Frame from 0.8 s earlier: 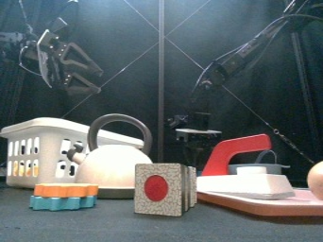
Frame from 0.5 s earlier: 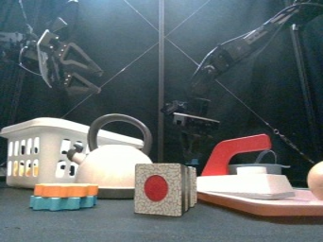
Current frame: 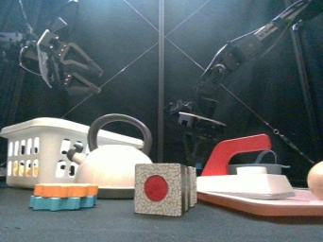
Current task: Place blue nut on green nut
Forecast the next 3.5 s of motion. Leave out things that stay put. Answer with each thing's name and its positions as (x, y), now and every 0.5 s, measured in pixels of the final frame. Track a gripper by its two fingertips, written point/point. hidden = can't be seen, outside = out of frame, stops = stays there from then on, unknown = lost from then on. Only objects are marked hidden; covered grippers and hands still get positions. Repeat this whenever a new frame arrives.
blue nut: (196, 166) (196, 166) (197, 167) (197, 173) stops
right gripper: (191, 166)/(200, 167) (191, 166)/(200, 168) (192, 167)/(200, 169) (192, 172)/(200, 174) (192, 173)/(200, 175) (191, 173)/(201, 176) (190, 170)/(203, 174) (189, 168)/(203, 171)

